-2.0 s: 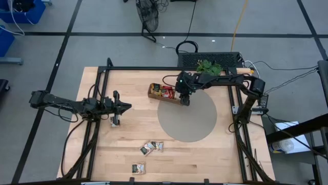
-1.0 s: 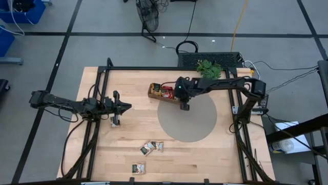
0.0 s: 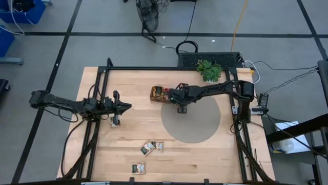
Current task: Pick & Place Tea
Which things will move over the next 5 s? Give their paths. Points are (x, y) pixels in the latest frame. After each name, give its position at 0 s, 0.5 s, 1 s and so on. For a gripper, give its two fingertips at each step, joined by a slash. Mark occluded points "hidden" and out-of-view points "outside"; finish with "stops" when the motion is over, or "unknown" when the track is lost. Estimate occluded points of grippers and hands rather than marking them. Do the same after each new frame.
white and green tea packet: (147, 149) (147, 149) (147, 149) (147, 149) (147, 149) (147, 148) (145, 147) (144, 146) (143, 145) (141, 145) (138, 144)
white and green tea packet: (157, 146) (157, 146) (157, 146) (157, 146) (157, 146) (157, 146) (156, 146) (156, 145) (155, 145) (152, 145) (150, 147)
robot's right gripper: (179, 97)/(179, 97) (177, 94)/(177, 94) (174, 98)/(174, 98) (165, 138)/(164, 133) (162, 145)/(161, 139) (160, 146)/(160, 140) (161, 146)/(161, 143) (161, 143)/(161, 143) (159, 144)/(159, 139) (158, 145)/(158, 142) (158, 144)/(158, 144)

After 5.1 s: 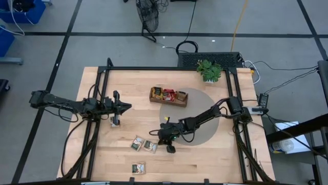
robot's left gripper: (132, 105)/(132, 107) (132, 105)/(132, 107) (132, 106)/(133, 107) (132, 105)/(133, 107) (132, 105)/(132, 107) (132, 109)/(132, 110) (124, 116)/(125, 119) (113, 123)/(114, 130) (110, 121)/(111, 128) (112, 122)/(112, 126) (114, 125)/(114, 125)
robot's right gripper: (157, 144)/(157, 144) (159, 145)/(158, 144) (158, 145)/(154, 141) (157, 137)/(156, 133) (180, 121)/(180, 121) (199, 112)/(199, 112) stops

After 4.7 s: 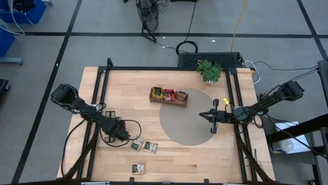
white and green tea packet: hidden (143, 113) (159, 100) (165, 89) (165, 87) (164, 85) (165, 84) (167, 88) (168, 92) (173, 95) (178, 96)
robot's left gripper: (112, 123)/(112, 126) (128, 121)/(128, 121) (155, 100)/(155, 100) (158, 85)/(158, 85) (161, 87)/(161, 87) (159, 84)/(159, 84) (159, 82)/(159, 82) (159, 82)/(159, 82) (165, 94)/(166, 94) (167, 109)/(167, 110) (168, 112)/(168, 112)
robot's right gripper: (199, 113)/(199, 113) (199, 112)/(199, 112) (196, 102)/(196, 102) (182, 87)/(183, 84) (169, 84)/(170, 82) (168, 85)/(168, 83) (167, 84)/(168, 82) (168, 84)/(168, 84) (168, 82)/(168, 82) (173, 83)/(173, 83) (183, 93)/(183, 93)

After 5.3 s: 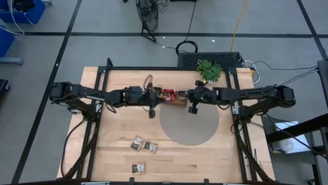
white and green tea packet: (137, 143) (137, 143) (137, 143) (137, 143) (137, 143) (137, 143) (137, 143) hidden (137, 142) (141, 135) (144, 129)
robot's left gripper: (167, 101)/(167, 101) (162, 99)/(162, 99) (162, 100)/(162, 100) (162, 100)/(162, 100) (162, 101)/(162, 101) (162, 101)/(162, 101) (152, 125)/(151, 130) (140, 142)/(140, 150) (141, 155)/(140, 160) (133, 140)/(134, 143) (134, 118)/(135, 119)
robot's right gripper: (185, 94)/(185, 94) (183, 94)/(183, 94) (183, 95)/(183, 95) (184, 94)/(184, 94) (184, 94)/(184, 94) (182, 93)/(183, 89) (178, 99)/(180, 95) stops

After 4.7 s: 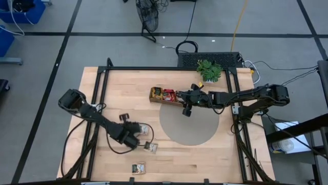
white and green tea packet: (143, 130) (144, 128) (144, 128) (144, 128) (145, 124) hidden hidden (152, 120) (156, 117) (162, 114) (162, 111)
robot's left gripper: (133, 126)/(133, 128) (133, 123)/(134, 124) (141, 138)/(141, 139) (140, 133)/(140, 135) (133, 121)/(133, 121) (145, 123)/(146, 130) (145, 123)/(146, 129) (147, 126)/(147, 128) (154, 116)/(154, 117) (163, 113)/(163, 113) (161, 113)/(161, 113)
robot's right gripper: (178, 99)/(180, 95) (178, 99)/(180, 95) (178, 99)/(180, 95) (178, 99)/(180, 95) (178, 99)/(180, 95) (178, 99)/(180, 95) (178, 99)/(180, 95) (178, 99)/(180, 95) (177, 102)/(178, 97) (169, 108)/(170, 103) (168, 109)/(168, 105)

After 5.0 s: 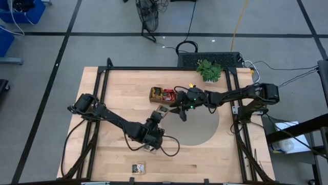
white and green tea packet: (162, 111) (163, 112) (164, 112) (165, 109) (176, 100) (180, 96) stops
robot's left gripper: (161, 113)/(161, 113) (163, 113)/(162, 113) (163, 113)/(163, 114) (166, 114)/(167, 121) (153, 107)/(157, 119) (150, 103)/(155, 114) (150, 103)/(155, 115) (150, 103)/(155, 115) (150, 104)/(155, 115) (151, 125)/(150, 137) (145, 138)/(146, 149)
robot's right gripper: (168, 109)/(168, 105) (167, 109)/(167, 105) (167, 109)/(167, 109) (167, 105)/(167, 105) (181, 94)/(181, 94) (181, 96)/(181, 96) (182, 96)/(182, 96) (183, 94)/(183, 94) (182, 95)/(183, 91) (175, 103)/(177, 97) (175, 105)/(177, 99)

